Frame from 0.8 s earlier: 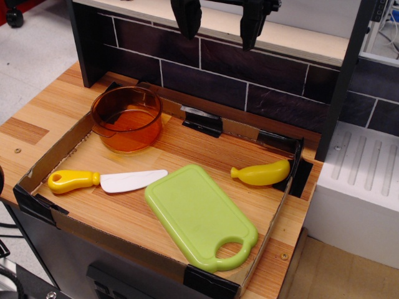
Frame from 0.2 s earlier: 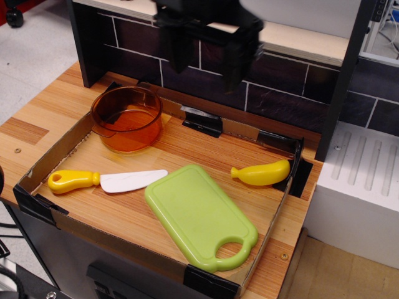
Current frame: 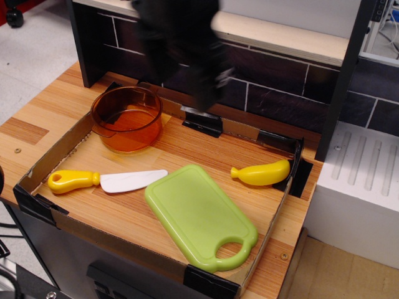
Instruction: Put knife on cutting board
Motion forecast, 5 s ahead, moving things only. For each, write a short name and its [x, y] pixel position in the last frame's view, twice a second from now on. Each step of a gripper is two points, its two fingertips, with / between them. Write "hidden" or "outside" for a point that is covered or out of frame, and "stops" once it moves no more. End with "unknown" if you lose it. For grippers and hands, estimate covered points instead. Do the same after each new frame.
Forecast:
toy knife with yellow handle: [107, 181] [107, 181] [107, 181] [107, 181] [107, 181] [107, 181] [106, 180] [110, 171] [137, 156] [185, 169] [197, 196]
black robot gripper: [163, 82]/[206, 110] [128, 102]/[144, 135] [86, 133]/[85, 173] [76, 140]/[72, 179] [77, 148]/[74, 186] [80, 159]/[79, 191] [79, 173]/[81, 194] [77, 172]/[80, 187] [101, 159]/[104, 173] [152, 170]/[154, 184] [168, 193]/[169, 211]

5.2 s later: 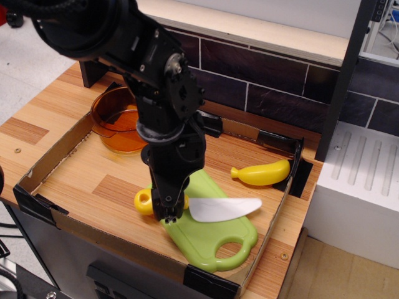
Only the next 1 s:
black robot gripper: [170, 202]/[170, 222] [153, 151]/[175, 186] [117, 104]/[158, 132]

